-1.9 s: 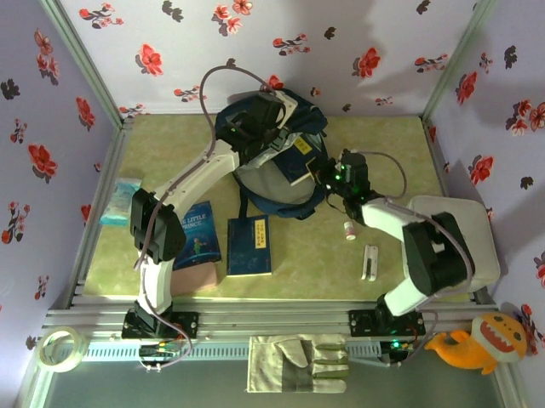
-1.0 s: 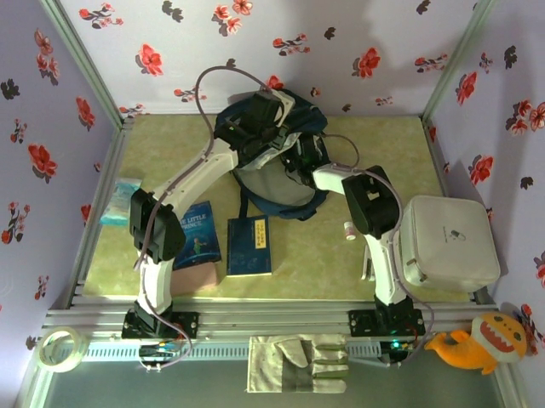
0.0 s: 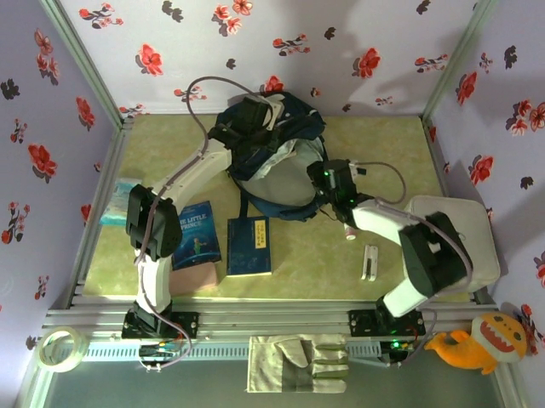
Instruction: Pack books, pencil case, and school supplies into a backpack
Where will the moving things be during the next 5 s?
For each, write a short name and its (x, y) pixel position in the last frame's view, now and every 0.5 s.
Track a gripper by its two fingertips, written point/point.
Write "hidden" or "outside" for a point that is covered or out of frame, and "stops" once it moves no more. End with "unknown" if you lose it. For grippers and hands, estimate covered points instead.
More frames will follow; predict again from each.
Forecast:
dark blue book with yellow label: (249, 246) (249, 246) (249, 246) (249, 246) (249, 246) (249, 246) (252, 245) (256, 242) (256, 239) (257, 220) (260, 181)
robot's left gripper: (274, 134)/(275, 134) (249, 157)/(274, 159) (218, 195)/(246, 189) (222, 220)/(242, 213) (225, 229)/(240, 224) (227, 235)/(242, 231) (229, 235)/(243, 231) (238, 225)/(246, 221) (243, 222)/(248, 220) (230, 198)/(231, 198) (229, 157)/(230, 156)
robot's right gripper: (313, 167)/(319, 178) (341, 162)/(354, 177) (285, 177)/(303, 182) (263, 213)/(276, 212) (264, 224)/(274, 223) (263, 228)/(272, 227) (264, 228)/(272, 227) (265, 227)/(274, 226) (266, 226)/(274, 226) (262, 209)/(278, 207) (271, 179)/(293, 181)

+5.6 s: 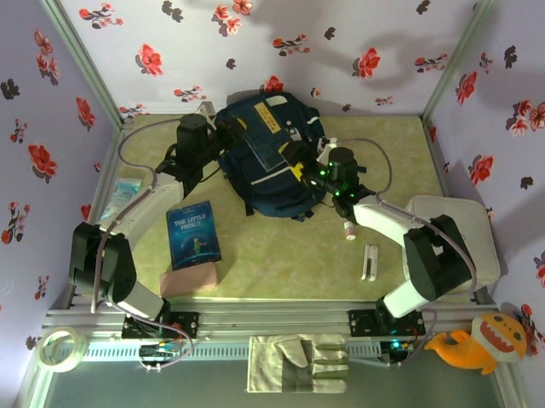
dark blue book with yellow label: (263, 133) (266, 133) (269, 133) (308, 145) (339, 157) (347, 169) (339, 183) (340, 186) (343, 183) (334, 181) (317, 182)
robot's left gripper: (241, 124)/(241, 123) (245, 121)/(245, 120) (245, 125)/(245, 124) (237, 156)/(258, 144) (271, 164)/(296, 174) (281, 174)/(294, 185) (287, 179)/(290, 182) (288, 174)/(288, 174) (280, 144)/(281, 145) (277, 136)/(278, 136) (278, 140)/(278, 140)
robot's right gripper: (281, 150)/(290, 164) (279, 143)/(282, 157) (284, 147)/(284, 152) (311, 152)/(312, 154) (352, 166)/(355, 168) (355, 172)/(357, 174) (354, 174)/(357, 176) (357, 176)/(359, 178) (368, 170)/(369, 172) (345, 161)/(346, 163) (331, 165)/(333, 167)

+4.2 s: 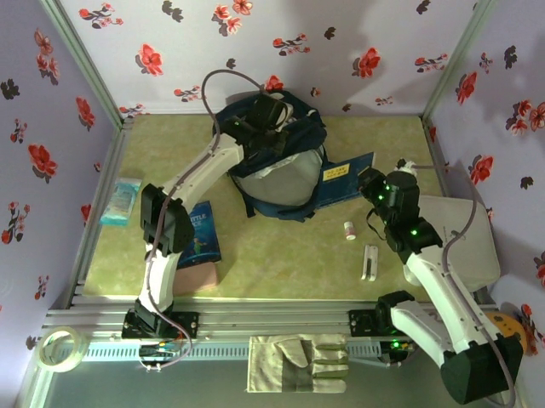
dark blue book with yellow label: (344, 180) (327, 181) (311, 182) (303, 180) (307, 170) (303, 153) hidden hidden hidden hidden hidden
robot's right gripper: (366, 170)/(367, 172) (336, 152)/(337, 154) (327, 171)/(334, 179) (322, 175)/(324, 177) (329, 169)/(329, 170) (321, 157)/(322, 158) (306, 153)/(306, 155) (293, 160)/(293, 162) (290, 148)/(290, 152) (286, 151)/(289, 163) (329, 169)/(334, 186)

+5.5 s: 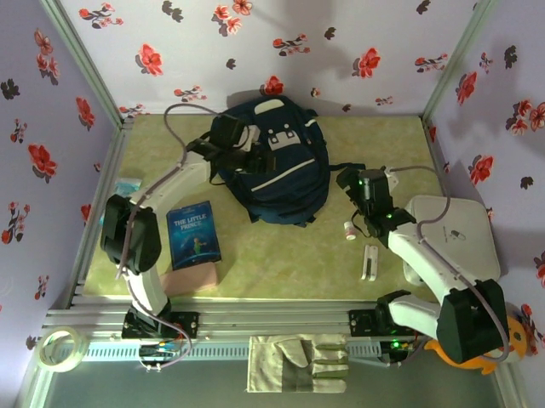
The Little Prince book: (193, 235) (201, 230) (208, 224) (213, 220) (213, 220) (213, 220) (212, 220) (217, 214) (216, 210) (215, 208) (198, 180)
robot's left gripper: (249, 165)/(269, 164) (181, 212)/(205, 200) (194, 225)/(215, 210) (207, 209)/(227, 194) (176, 221)/(197, 205) (182, 225)/(199, 213) (186, 228)/(202, 218) (194, 222)/(206, 212) (202, 215)/(208, 208) (201, 212)/(202, 211) (183, 183)/(184, 181)
robot's right gripper: (346, 174)/(365, 194) (304, 169)/(330, 180) (281, 176)/(306, 184) (267, 177)/(291, 181) (224, 203)/(239, 199) (226, 215)/(235, 211) (227, 214)/(235, 211) (228, 208)/(236, 205) (228, 207)/(236, 205) (227, 205)/(237, 203) (238, 173)/(259, 173)

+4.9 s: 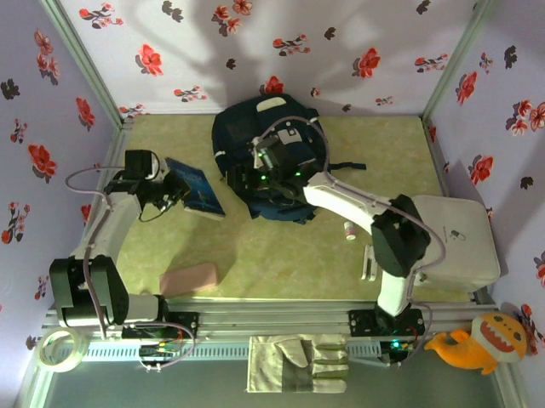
The Little Prince book: (195, 189) (212, 146) (234, 138) (257, 130) (283, 130) (311, 137) (332, 143) (343, 151) (354, 159) (355, 166) (352, 172)
robot's left gripper: (184, 192)/(186, 190) (203, 151)/(204, 149) (245, 131)/(246, 130) (256, 131)/(257, 130) (257, 132)/(257, 130) (243, 152)/(255, 137) (250, 161)/(278, 161) (284, 176)/(303, 189) (287, 181)/(294, 187) (290, 178)/(291, 178) (281, 154)/(282, 155)
robot's right gripper: (230, 176)/(250, 176) (267, 167)/(286, 176) (283, 137)/(290, 156) (279, 137)/(280, 157) (276, 141)/(275, 148) (298, 148)/(299, 150) (346, 158)/(348, 160) (353, 166)/(355, 168) (356, 171)/(358, 172) (357, 177)/(359, 178) (353, 182)/(354, 183)

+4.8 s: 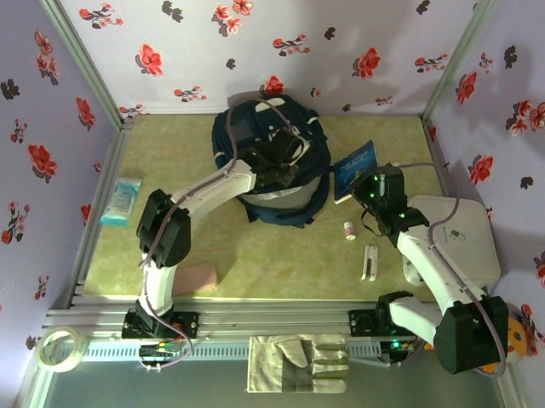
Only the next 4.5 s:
The Little Prince book: (356, 171) (340, 172) (326, 172) (307, 164) (287, 154) hidden hidden hidden hidden hidden
robot's left gripper: (285, 164)/(286, 165) (281, 149)/(282, 150) (281, 148)/(282, 148) (282, 146)/(282, 147) (279, 143)/(280, 143) (277, 141)/(278, 141) (273, 139)/(274, 140) (268, 152)/(278, 154) (217, 166)/(242, 160) (207, 170)/(226, 156)
robot's right gripper: (357, 181)/(358, 183) (340, 183)/(342, 185) (327, 184)/(328, 186) (310, 179)/(311, 180) (293, 167)/(294, 169) (283, 151)/(284, 154) (286, 153)/(289, 165) (324, 173)/(327, 189) (340, 172)/(352, 190) (302, 179)/(319, 192)

